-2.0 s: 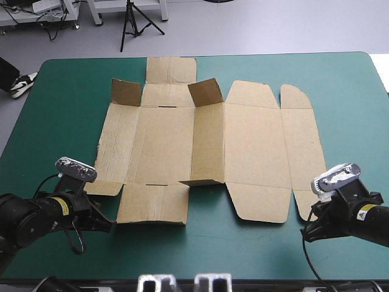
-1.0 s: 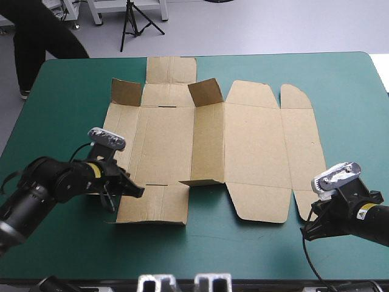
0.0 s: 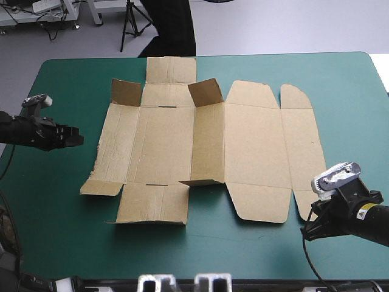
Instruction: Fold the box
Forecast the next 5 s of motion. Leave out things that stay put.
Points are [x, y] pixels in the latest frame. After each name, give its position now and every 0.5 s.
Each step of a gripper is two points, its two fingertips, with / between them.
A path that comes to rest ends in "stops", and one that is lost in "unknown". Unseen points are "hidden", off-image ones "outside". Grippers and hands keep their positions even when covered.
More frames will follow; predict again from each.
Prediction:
brown cardboard box: [204, 145] [204, 145] [205, 145] [212, 150] [222, 158] [233, 166] [190, 163] [169, 169] [190, 181] [193, 177] [194, 181]
left gripper: [83, 139]/[82, 142] [101, 143]/[98, 147] [118, 147]/[113, 152] [128, 138]/[124, 144] [133, 122]/[131, 127] [139, 106]/[139, 111] [141, 97]/[141, 102] [144, 93]/[145, 97] [159, 105]/[160, 109] [164, 98]/[164, 103] [168, 105]/[168, 110]
right gripper: [317, 207]/[320, 206] [317, 207]/[320, 206] [317, 207]/[320, 206] [317, 196]/[320, 195] [317, 179]/[321, 178] [317, 162]/[321, 161] [315, 122]/[319, 120] [312, 93]/[316, 92] [311, 94]/[315, 92] [305, 95]/[310, 94] [295, 96]/[299, 94]

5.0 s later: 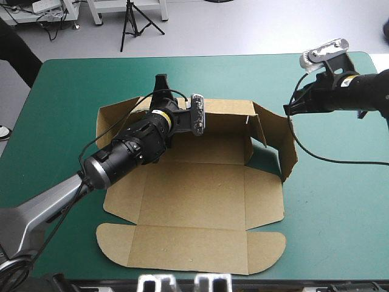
brown cardboard box: [194, 181] [194, 180] [193, 180] [188, 180] [187, 180] [187, 181] [188, 182] [188, 182] [192, 187] [210, 194] [228, 193]
left gripper: [168, 106]/[168, 110] [165, 101]/[166, 106] [167, 100]/[168, 104] [167, 98]/[168, 103] [167, 98]/[168, 102] [170, 99]/[170, 103] [177, 100]/[177, 105] [174, 101]/[175, 106] [178, 103]/[179, 113] [195, 102]/[198, 132] [173, 110]/[184, 140]
right gripper: [294, 96]/[298, 94] [281, 90]/[284, 88] [269, 93]/[273, 92] [263, 119]/[265, 117] [257, 136]/[259, 133] [252, 142]/[253, 139] [240, 155]/[242, 153] [232, 146]/[235, 144] [242, 134]/[246, 132] [251, 122]/[260, 120] [263, 126]/[275, 120]

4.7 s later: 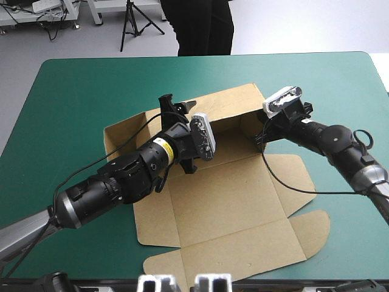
brown cardboard box: [218, 190] [234, 194] [241, 195] [242, 196] [240, 181] [239, 170] [239, 168] [246, 168] [262, 154] [272, 128] [266, 125]
left gripper: [196, 102]/[200, 135] [158, 114]/[172, 141] [127, 115]/[143, 128] [102, 112]/[108, 124] [101, 112]/[103, 123] [100, 112]/[101, 121] [99, 113]/[100, 122] [99, 112]/[100, 121] [90, 105]/[92, 113] [86, 97]/[90, 106] [113, 102]/[115, 108]
right gripper: [256, 115]/[266, 114] [268, 133]/[282, 124] [283, 128]/[294, 123] [285, 128]/[300, 126] [273, 116]/[292, 113] [263, 114]/[285, 110] [260, 119]/[278, 115] [264, 112]/[275, 109] [288, 91]/[295, 88] [317, 67]/[325, 63] [314, 60]/[322, 58]

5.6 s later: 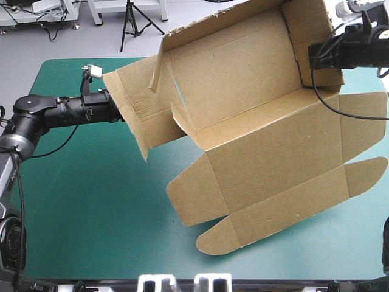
brown cardboard box: [258, 122] [266, 135] [250, 134] [246, 135] [236, 138] [228, 152] [226, 162] [222, 176] [218, 194] [224, 205] [228, 207]
left gripper: [145, 108]/[145, 111] [166, 103]/[166, 106] [169, 104]/[169, 108] [176, 94]/[176, 98] [173, 93]/[173, 104] [152, 106]/[156, 115] [147, 116]/[152, 120] [147, 125]/[153, 126] [156, 135]/[162, 136] [164, 145]/[169, 146] [161, 150]/[172, 152]
right gripper: [309, 52]/[317, 50] [289, 72]/[297, 68] [270, 72]/[277, 69] [266, 71]/[274, 68] [256, 72]/[263, 69] [246, 84]/[253, 81] [248, 98]/[255, 96] [251, 118]/[257, 116] [257, 143]/[263, 141] [263, 152]/[269, 150] [260, 153]/[273, 150]

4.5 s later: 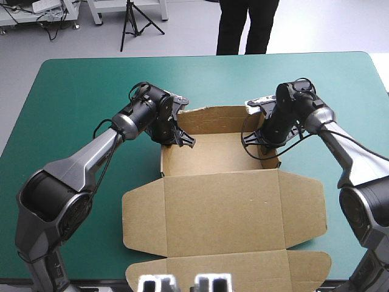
brown cardboard box: [224, 206] [228, 207] [230, 207] [230, 207] [231, 206] [260, 185] [288, 165] [309, 154] [319, 157] [323, 157] [323, 157]
left gripper: [164, 146]/[170, 147] [161, 150]/[172, 153] [153, 138]/[180, 149] [126, 117]/[146, 121] [89, 178]/[109, 183] [96, 186]/[111, 190] [104, 194]/[112, 197] [107, 200]/[112, 203] [104, 202]/[110, 205] [105, 201]/[110, 204] [108, 196]/[113, 199]
right gripper: [263, 153]/[269, 151] [260, 153]/[273, 150] [252, 149]/[281, 137] [266, 133]/[284, 124] [264, 134]/[277, 127] [292, 116]/[302, 111] [319, 98]/[327, 95] [343, 95]/[352, 94] [363, 109]/[375, 108] [374, 108]/[385, 108] [324, 82]/[337, 80]

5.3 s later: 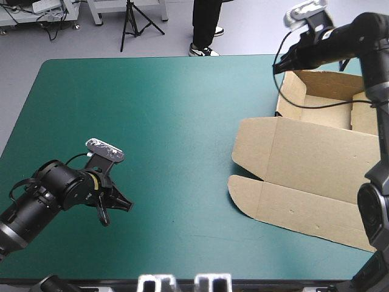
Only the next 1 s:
right gripper: [292, 66]/[307, 63] [290, 145]/[301, 145] [311, 203]/[317, 202]

